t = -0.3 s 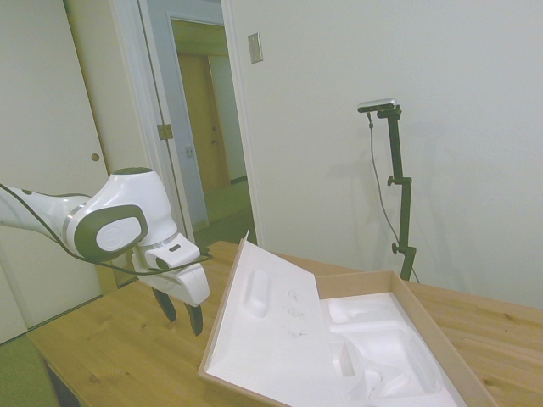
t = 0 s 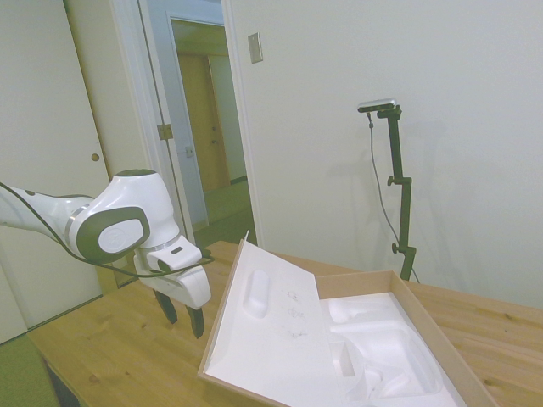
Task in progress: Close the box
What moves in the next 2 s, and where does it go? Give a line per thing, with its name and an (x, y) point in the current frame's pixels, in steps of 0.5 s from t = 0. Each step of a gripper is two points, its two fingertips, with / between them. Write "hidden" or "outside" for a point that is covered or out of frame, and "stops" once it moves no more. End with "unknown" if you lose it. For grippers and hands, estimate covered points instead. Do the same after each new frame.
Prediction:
cardboard box lid: (270, 332) (270, 332) (304, 310) (365, 329) (406, 348)
robot gripper: (199, 337)/(174, 322) (211, 321)/(187, 302) (268, 288)/(242, 262) (298, 278)/(268, 252) (311, 276)/(279, 251)

